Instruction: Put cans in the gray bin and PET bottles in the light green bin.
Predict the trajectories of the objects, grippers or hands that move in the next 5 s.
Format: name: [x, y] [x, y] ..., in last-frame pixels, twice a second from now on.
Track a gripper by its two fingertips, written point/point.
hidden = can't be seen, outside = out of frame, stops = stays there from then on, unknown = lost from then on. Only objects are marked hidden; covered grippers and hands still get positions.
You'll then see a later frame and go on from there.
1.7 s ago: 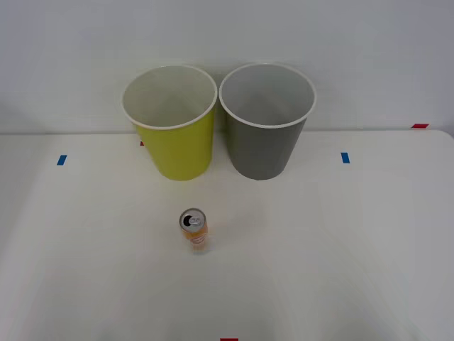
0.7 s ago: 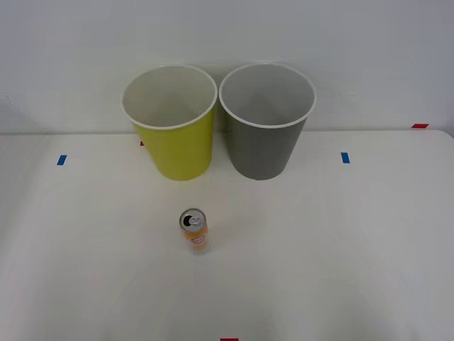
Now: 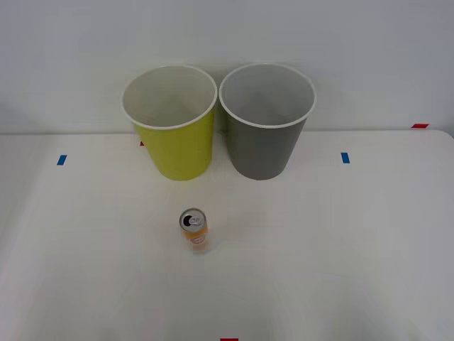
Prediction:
robot's left gripper: outside outside outside outside outside/[43, 338] [118, 334]/[82, 290] [146, 313]/[115, 269] [173, 293]/[147, 249] [189, 270]/[160, 233] [200, 254]/[170, 219] [209, 249]/[179, 214]

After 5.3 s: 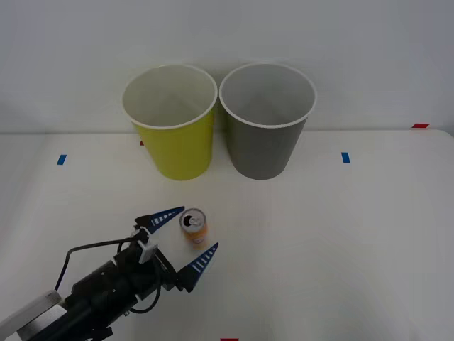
orange and white drink can: [195, 229] [195, 229] [196, 230] [197, 230] [201, 220] [205, 210] [206, 196] [187, 162] [168, 127] [159, 83] [182, 35]
robot's left gripper: [216, 244]/[185, 210] [219, 240]/[194, 212] [209, 224]/[205, 220] [209, 224]/[207, 221] [211, 218]/[209, 216] [217, 203]/[214, 200] [219, 188]/[217, 185] [198, 166]/[195, 164] [178, 126]/[174, 123] [177, 66]/[173, 63] [197, 7]/[193, 4]

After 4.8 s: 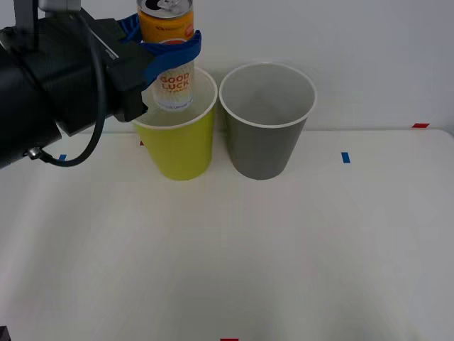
orange and white drink can: [169, 48] [201, 16] [239, 5] [265, 2] [282, 10] [291, 19] [293, 31] [281, 78] [269, 124] [272, 134] [275, 133]
robot's left gripper: [189, 31]/[185, 28] outside outside outside outside outside [308, 3]/[304, 2] [315, 8]/outside [321, 16]/outside [319, 14]/outside [303, 6]/outside

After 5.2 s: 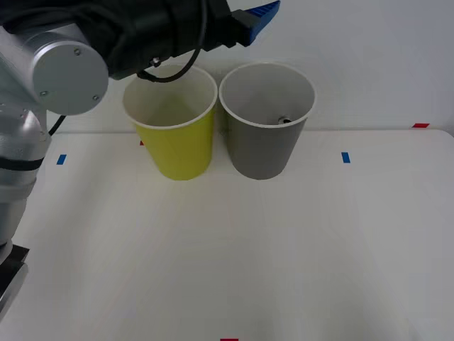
robot's left gripper: [275, 6]/outside [198, 42]/[147, 14] [143, 82]/[87, 58] [111, 118]/[51, 98] [94, 171]/[34, 159] [93, 220]/[28, 208] [98, 280]/[38, 274] [79, 319]/[13, 318] outside outside outside

